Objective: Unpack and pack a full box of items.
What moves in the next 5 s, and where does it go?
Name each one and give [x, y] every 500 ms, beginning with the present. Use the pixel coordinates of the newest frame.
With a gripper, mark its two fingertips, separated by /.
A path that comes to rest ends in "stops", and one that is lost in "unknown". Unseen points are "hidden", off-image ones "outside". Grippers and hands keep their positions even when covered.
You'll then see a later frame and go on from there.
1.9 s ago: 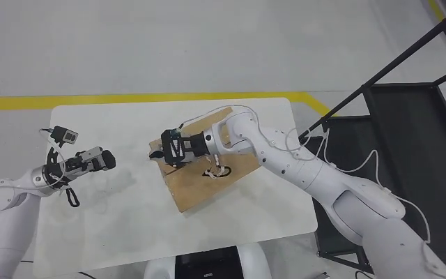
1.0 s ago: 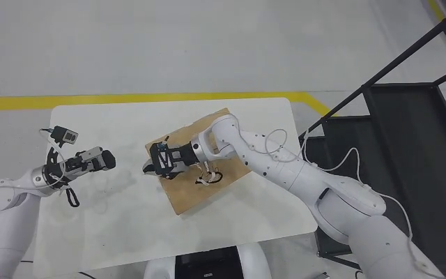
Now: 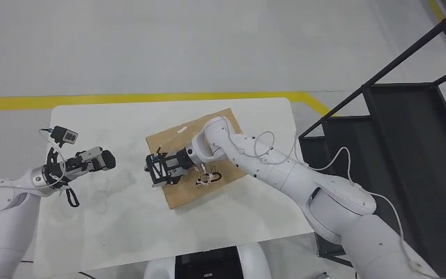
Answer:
robot's left gripper: [117, 156]/[99, 149] [117, 156]/[99, 149] [123, 154]/[98, 149] [135, 161]/[103, 153] stops
robot's right gripper: [155, 189]/[148, 168] [152, 190]/[137, 140] [177, 167]/[173, 130] [208, 169]/[198, 140] [212, 170]/[205, 143] [225, 139]/[219, 141] [232, 131]/[232, 142] [223, 131]/[225, 143] [200, 140]/[205, 151] [176, 152]/[185, 161] [157, 163]/[168, 169]

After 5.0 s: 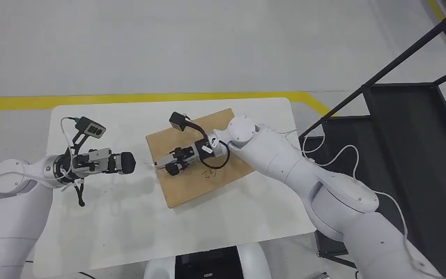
taped cardboard box: [201, 157] [201, 157] [201, 157] [201, 157] [202, 157] [207, 156] [211, 157] stops
robot's left gripper: [137, 162]/[107, 152] [137, 162]/[107, 152] [152, 170]/[129, 161] [153, 158]/[134, 150] [157, 165]/[144, 155] [162, 166]/[154, 156] [165, 166]/[158, 157] [145, 154]/[130, 147] stops
robot's right gripper: [157, 163]/[168, 169] [152, 170]/[160, 177] [156, 126]/[155, 143] [189, 111]/[182, 130] [245, 102]/[224, 123] [257, 107]/[235, 126] [254, 107]/[232, 126] [285, 94]/[255, 100] [288, 92]/[258, 99] stops

